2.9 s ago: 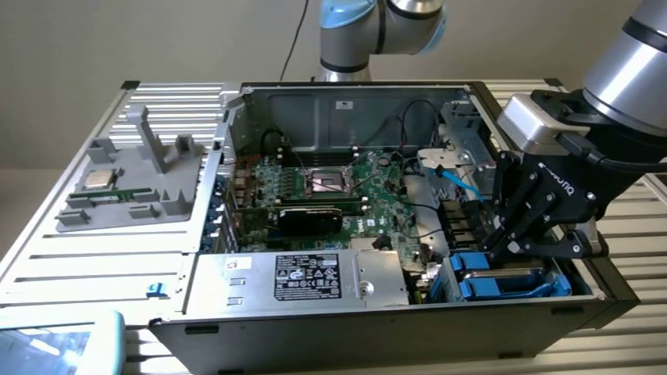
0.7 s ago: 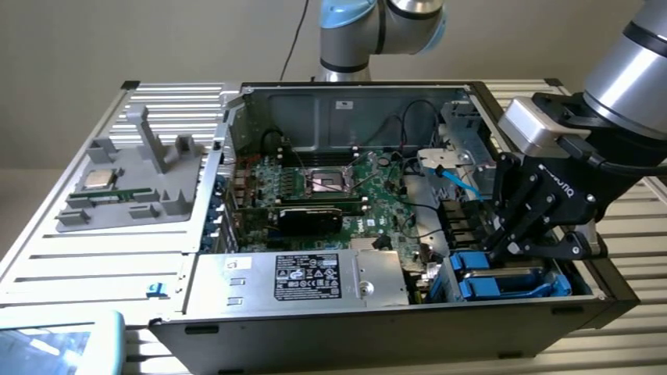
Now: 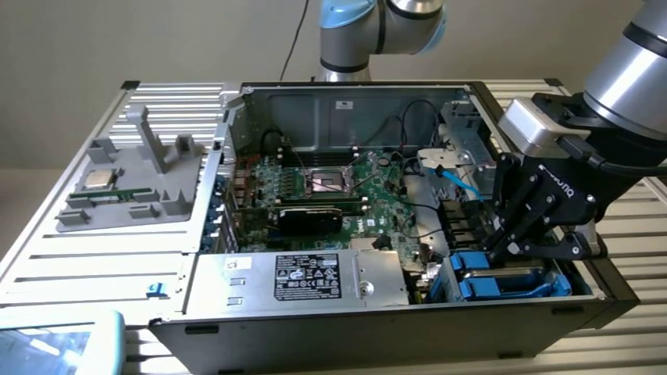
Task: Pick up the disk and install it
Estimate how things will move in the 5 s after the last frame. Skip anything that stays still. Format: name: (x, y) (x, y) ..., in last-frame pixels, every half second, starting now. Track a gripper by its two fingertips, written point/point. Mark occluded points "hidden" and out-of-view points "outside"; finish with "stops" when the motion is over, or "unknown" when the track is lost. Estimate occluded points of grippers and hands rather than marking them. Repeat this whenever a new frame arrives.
gripper: (494, 250)/(497, 255) (494, 250)/(497, 255) (492, 246)/(500, 258) (495, 238)/(505, 254) (503, 228)/(514, 245) (511, 223)/(523, 239) (517, 218)/(530, 235) (521, 210)/(533, 226) stops

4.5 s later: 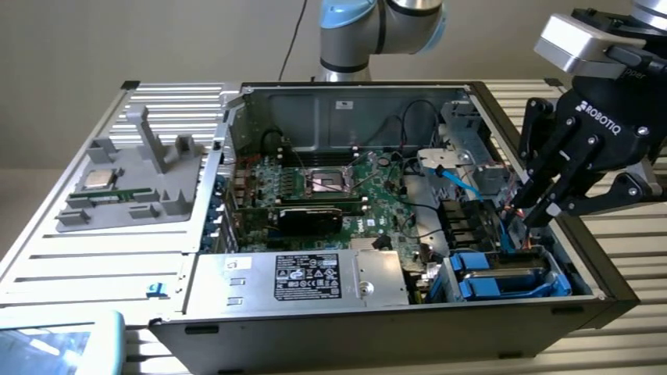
gripper: (521, 206)/(534, 222) (521, 206)/(534, 222) (522, 208)/(532, 220) (527, 214)/(527, 214) (529, 215)/(529, 215) (531, 217)/(531, 217) stops

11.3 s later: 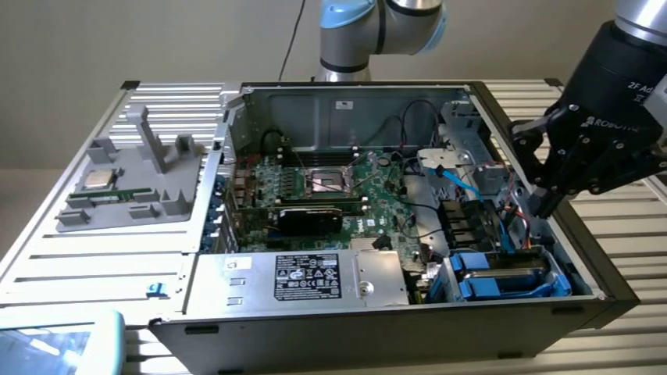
gripper: (537, 209)/(538, 209) (533, 203)/(534, 203) (531, 200)/(532, 200) (531, 200)/(532, 200) (530, 198)/(530, 198) (528, 195)/(529, 195) (528, 195)/(528, 195) (525, 196)/(525, 196) (524, 200)/(525, 200) (524, 202)/(525, 202) (526, 207)/(527, 207)

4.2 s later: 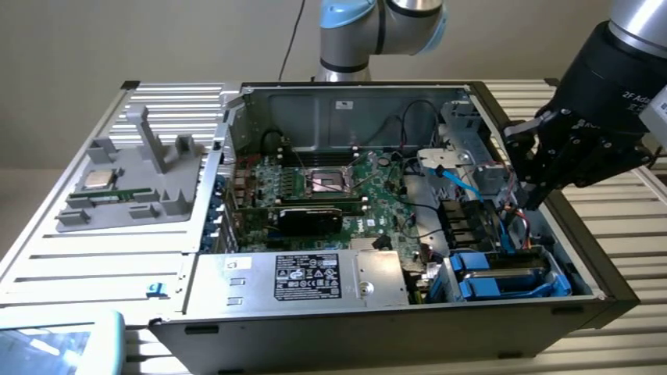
gripper: (524, 201)/(525, 201) (525, 204)/(526, 204) (527, 208)/(527, 208) (528, 214)/(529, 214) (525, 223)/(526, 223) (518, 228)/(518, 228) (515, 233)/(515, 233) (512, 238)/(512, 238) (508, 243)/(509, 243) (509, 242)/(509, 242) (522, 236)/(522, 236)

